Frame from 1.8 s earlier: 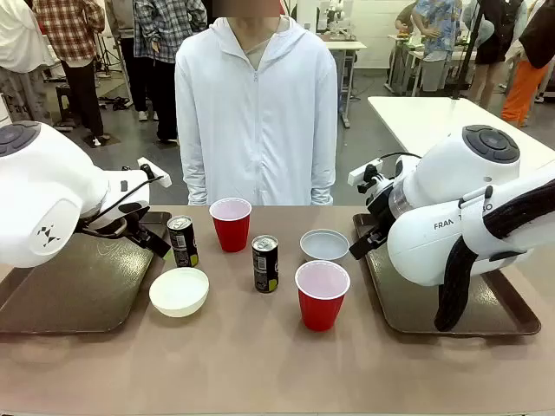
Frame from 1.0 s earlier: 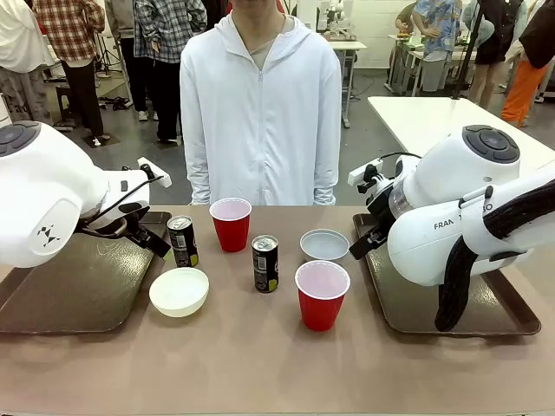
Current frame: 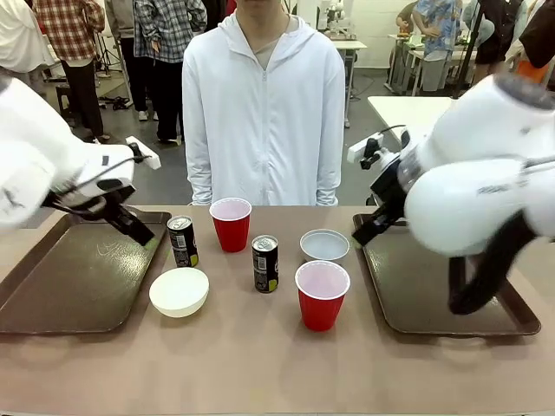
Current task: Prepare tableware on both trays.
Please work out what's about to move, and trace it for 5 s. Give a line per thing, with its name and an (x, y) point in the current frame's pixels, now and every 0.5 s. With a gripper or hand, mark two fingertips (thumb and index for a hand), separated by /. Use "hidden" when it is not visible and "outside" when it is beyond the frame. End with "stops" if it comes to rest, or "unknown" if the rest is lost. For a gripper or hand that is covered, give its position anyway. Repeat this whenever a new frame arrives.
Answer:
red plastic cup: (231, 224) (231, 224) (231, 224) (231, 224) (231, 224) (231, 224) (231, 224) (231, 224) (234, 203) (243, 140) (226, 107)
hand on the left: outside outside outside outside outside outside (222, 194)/(205, 212) (235, 198)/(208, 215) (243, 193)/(220, 209) (243, 132)/(238, 158) (219, 102)/(227, 126)
robot's left gripper: (148, 244)/(120, 224) (104, 262)/(78, 241) (106, 257)/(81, 248) (48, 235)/(31, 256) outside outside stops
robot's right gripper: (387, 220)/(359, 243) (474, 248)/(448, 274) (473, 253)/(446, 268) (528, 252)/(510, 234) (553, 267)/(536, 242) outside/(541, 247) outside/(540, 248) outside/(540, 248) (553, 262)/(528, 238) (487, 186)/(447, 167) (422, 202)/(379, 198)

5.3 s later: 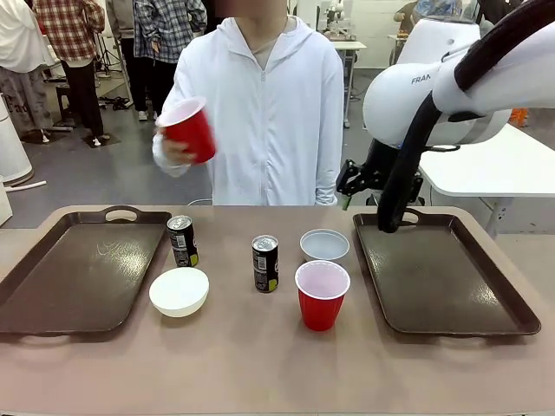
red plastic cup: (188, 130) (84, 205) (60, 223) stops
grey bowl: (324, 247) (324, 247) (324, 247) (324, 247) (324, 247) (323, 245) (321, 242) (349, 226) (378, 210) (422, 214) (471, 224)
hand on the left: (184, 121)/(186, 146) (102, 197)/(71, 209) (95, 218)/(61, 199) outside outside outside outside outside outside outside outside
hand on the right: outside outside outside outside outside outside outside outside (298, 202)/(304, 211) (281, 221)/(289, 235) (258, 245)/(271, 266)
robot's right gripper: (391, 214)/(349, 207) (394, 215)/(352, 209) (382, 220)/(343, 217) (361, 225)/(325, 227) (354, 241)/(331, 242) (349, 244)/(344, 244) (344, 242)/(343, 242) (354, 216)/(352, 216) (402, 203)/(400, 203) (467, 224)/(465, 223) (499, 229)/(497, 228)

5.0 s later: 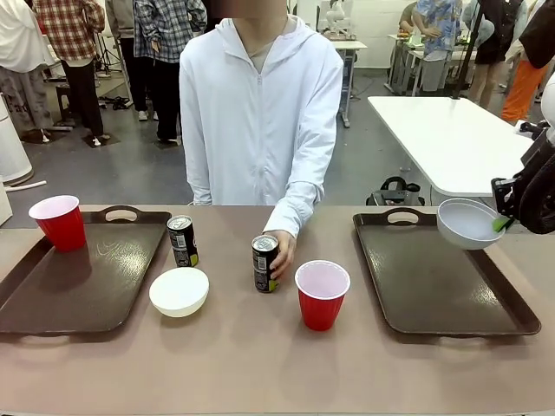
grey bowl: (471, 224) (460, 228) (449, 261) (506, 283) (481, 268) (446, 252) (435, 257) (434, 261) stops
black soda can: (265, 263) (300, 221) (407, 212) (415, 220) stops
hand on the right: (258, 245)/(271, 266) (289, 210)/(305, 223) (392, 206)/(421, 206) (401, 218)/(432, 216) (367, 209)/(384, 214) outside outside outside outside outside outside
robot's right gripper: (499, 229)/(497, 228) (488, 232)/(486, 232) (477, 260)/(475, 260) (542, 277)/(539, 277) (521, 276)/(519, 277) (474, 252)/(473, 252) (462, 258)/(460, 257) (474, 260)/(447, 256) (484, 257)/(444, 252) (514, 242)/(468, 238) (529, 234)/(482, 230)

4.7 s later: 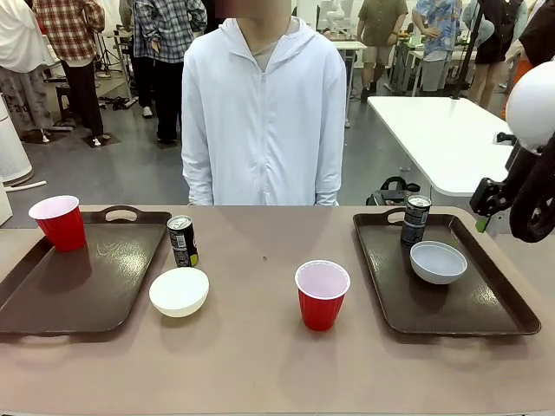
black soda can: (183, 242) (183, 242) (183, 242) (183, 242) (216, 166) (248, 90) (206, 131) (164, 172) (137, 199) (115, 220) (115, 220)
hand on the left: outside (220, 183)/(219, 193) (209, 210)/(198, 219) (199, 237)/(177, 244) (220, 155)/(220, 172) (242, 73)/(263, 99) (212, 115)/(214, 133) (182, 158)/(165, 168) (157, 190)/(129, 197) (140, 204)/(115, 209) outside
robot's left gripper: outside outside outside outside (32, 195)/outside (105, 218)/(60, 210) (148, 238)/(107, 226) (132, 245)/(95, 233) (25, 242)/outside (62, 230)/(28, 220) (147, 251)/(113, 236)
robot's right gripper: (527, 235)/(480, 231) (527, 236)/(480, 232) (527, 237)/(480, 232) (541, 230)/(496, 219) outside outside stops

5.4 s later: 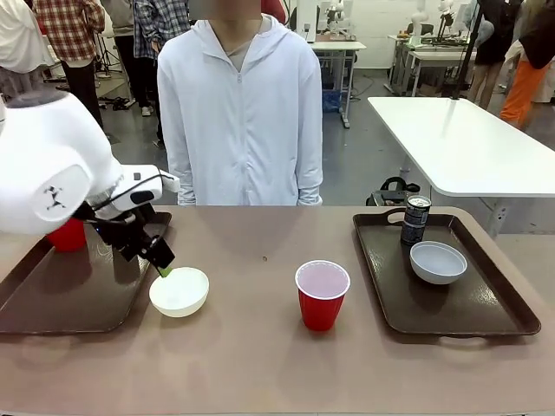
white bowl: (179, 292) (179, 292) (179, 292) (179, 292) (169, 298) (159, 304) (145, 303) (111, 264) (81, 234) (72, 240) (75, 251)
red plastic cup: (322, 295) (322, 295) (322, 295) (322, 295) (322, 295) (322, 295) (321, 292) (299, 226) (272, 141) (296, 155) (341, 194)
hand on the right: outside outside outside outside outside outside (310, 276)/(349, 302) (294, 217)/(310, 244) (278, 139)/(264, 167) (289, 145)/(278, 168) (304, 166)/(306, 176)
robot's left gripper: (166, 273)/(133, 258) (165, 293)/(135, 277) (170, 290)/(142, 272) (172, 293)/(157, 283) (163, 292)/(162, 291) (158, 296)/(156, 295) (126, 293)/(125, 292) (93, 259)/(92, 258) (55, 223)/(53, 223) (50, 243)/(48, 243) (56, 253)/(54, 253)

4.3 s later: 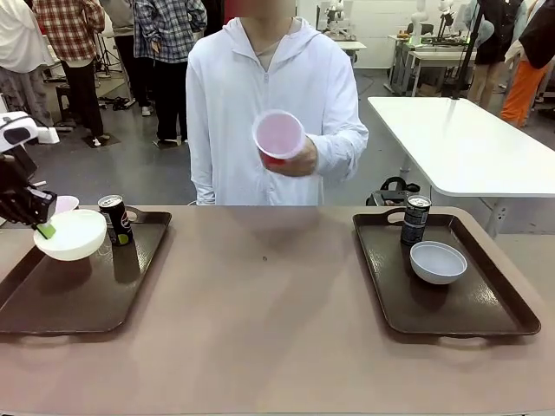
white bowl: (70, 235) (74, 247) (77, 258) (78, 267) (74, 271) stops
red plastic cup: (278, 140) (323, 178) (368, 217) (395, 240) stops
hand on the right: (283, 137)/(267, 165) (298, 158)/(295, 173) (313, 178)/(322, 181) (322, 191)/(339, 186) outside outside outside outside outside outside outside
robot's left gripper: (49, 235)/(47, 235) (53, 248)/(51, 248) (58, 260)/(56, 260) (66, 266)/(49, 265) (76, 258)/(41, 258) (71, 252)/(34, 251) (47, 252)/(6, 249) (39, 257)/outside (57, 216)/(29, 226) outside outside

